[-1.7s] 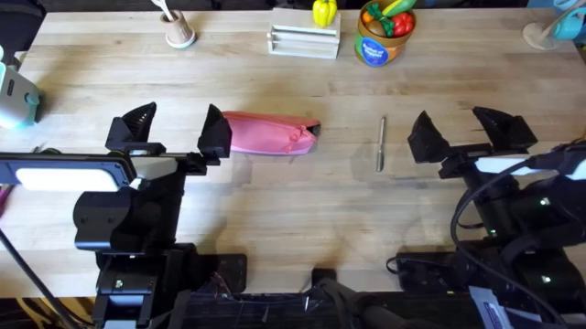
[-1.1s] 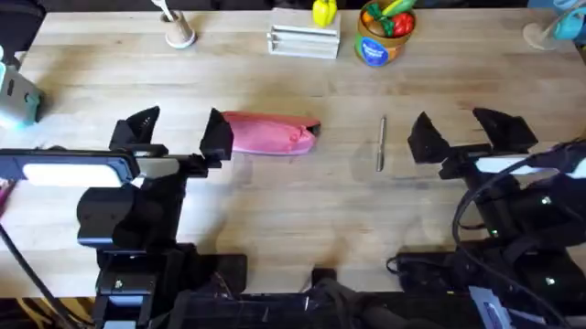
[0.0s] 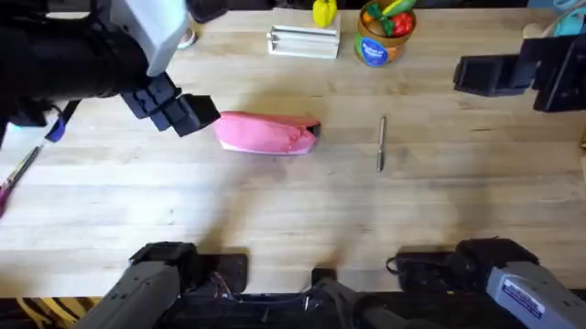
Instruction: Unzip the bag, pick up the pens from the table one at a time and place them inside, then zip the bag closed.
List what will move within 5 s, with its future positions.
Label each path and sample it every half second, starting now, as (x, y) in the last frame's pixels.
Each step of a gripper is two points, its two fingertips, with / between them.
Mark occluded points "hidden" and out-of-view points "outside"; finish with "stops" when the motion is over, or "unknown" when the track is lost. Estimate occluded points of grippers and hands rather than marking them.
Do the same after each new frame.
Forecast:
robot's left gripper: (176, 36)/(213, 92) (202, 90)/(212, 138) (219, 99)/(222, 141) (226, 107)/(228, 146) (229, 122)/(229, 135) (229, 129)/(229, 129) stops
robot's right gripper: (463, 71)/(525, 68) (458, 72)/(518, 69) (460, 65)/(521, 62) (460, 65)/(521, 61) (460, 65)/(521, 61) (434, 69)/(484, 71) (312, 120)/(351, 122) (275, 139)/(310, 146) (279, 126)/(301, 131) (296, 128)/(297, 129) (295, 128)/(295, 128)

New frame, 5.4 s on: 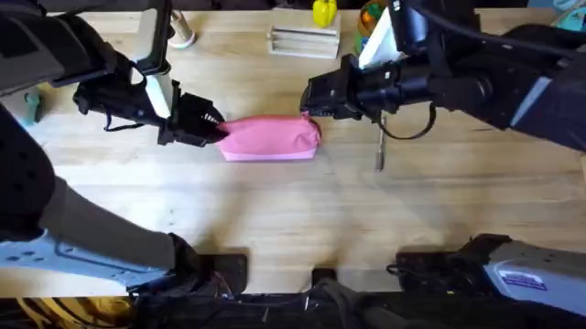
robot's left gripper: (229, 130)/(229, 130) (230, 129)/(230, 130) (229, 130)/(229, 130) (229, 130)/(229, 130) (230, 130)/(230, 130) (230, 111)/(230, 149) (209, 100)/(212, 138) (206, 103)/(207, 143) stops
robot's right gripper: (305, 105)/(305, 105) (300, 105)/(300, 105) (243, 112)/(243, 112) (203, 112)/(203, 112) (244, 84)/(285, 76) (260, 110)/(274, 62) (267, 110)/(263, 65) (272, 112)/(272, 111) (270, 128)/(270, 128) (253, 145)/(254, 140) (250, 160)/(257, 127)

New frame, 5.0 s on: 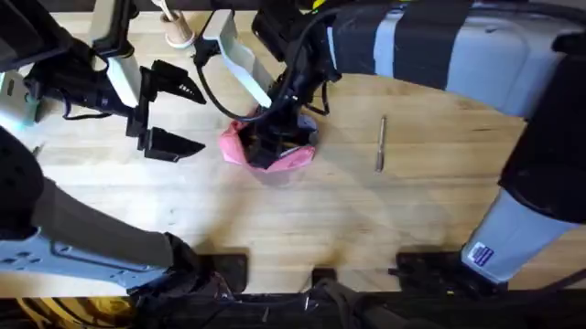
silver pen: (382, 143) (382, 143) (382, 143) (382, 143) (382, 143) (384, 144) (367, 123) (318, 69) (275, 97) (265, 133) (274, 142)
robot's right gripper: (250, 160)/(257, 127) (264, 136)/(275, 95) (400, 71)/(451, 51) (385, 114)/(428, 112) (374, 128)/(411, 139) (370, 139)/(410, 146) (389, 140)/(390, 140) (326, 51)/(327, 51) (257, 103)/(257, 102) (259, 135)/(259, 135) (268, 152)/(269, 126)

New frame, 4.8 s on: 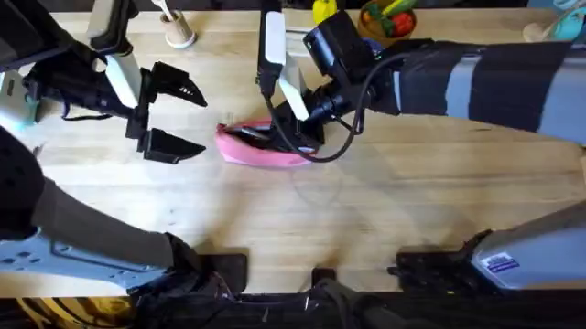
robot's left gripper: (207, 104)/(207, 143) (207, 104)/(207, 143) (208, 107)/(207, 146) (206, 104)/(205, 145) (211, 119)/(208, 154) (209, 124)/(205, 159) (209, 124)/(205, 159) (209, 125)/(205, 160) (212, 115)/(210, 150) (216, 99)/(218, 135) (234, 108)/(234, 120)
robot's right gripper: (267, 139)/(267, 139) (268, 159)/(269, 119) (236, 119)/(258, 89) (214, 91)/(251, 89) (204, 104)/(244, 97) (200, 134)/(230, 124) (203, 138)/(215, 135) (213, 140)/(213, 140) (212, 102)/(212, 102) stops

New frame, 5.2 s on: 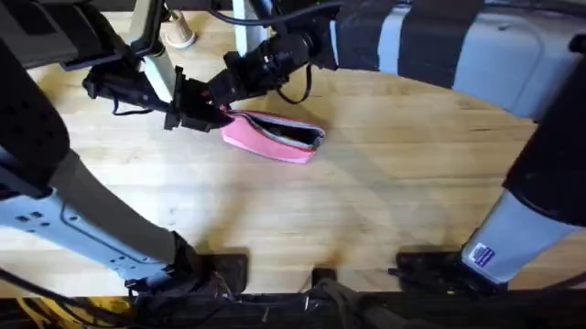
robot's left gripper: (234, 114)/(234, 114) (236, 112)/(236, 112) (235, 117)/(235, 117) (235, 117)/(235, 117) (235, 99)/(234, 136) (193, 88)/(197, 126) (179, 89)/(185, 126) (179, 89)/(186, 126) (179, 89)/(186, 126) (182, 88)/(188, 124) (220, 90)/(218, 128)
robot's right gripper: (216, 99)/(216, 99) (252, 92)/(252, 92) (325, 65)/(325, 65) (304, 55)/(333, 62) (273, 56)/(311, 67) (241, 93)/(281, 104) (222, 109)/(262, 121) (230, 113)/(250, 119) (236, 116)/(236, 116) (232, 115)/(232, 115) (231, 110)/(231, 110)

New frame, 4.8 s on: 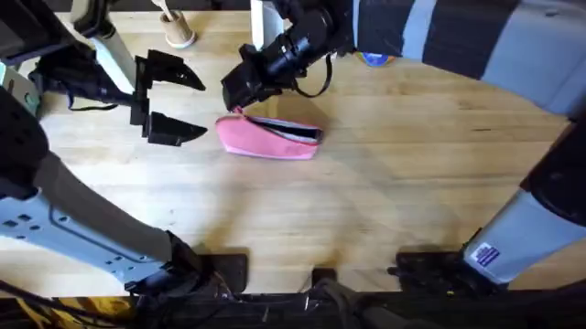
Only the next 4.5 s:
robot's left gripper: (204, 87)/(207, 124) (227, 97)/(224, 133) (233, 115)/(231, 134) (232, 126)/(232, 126) (236, 124)/(236, 124) (237, 123)/(237, 123) (237, 123)/(237, 123) (235, 125)/(235, 125) (235, 121)/(234, 131) (233, 115)/(228, 147)
robot's right gripper: (229, 104)/(229, 104) (234, 113)/(234, 113) (240, 109)/(240, 109) (263, 106)/(263, 106) (310, 104)/(310, 104) (341, 90)/(341, 90) (342, 113)/(342, 113) (347, 83)/(362, 87) (354, 52)/(400, 60) (362, 52)/(410, 50)

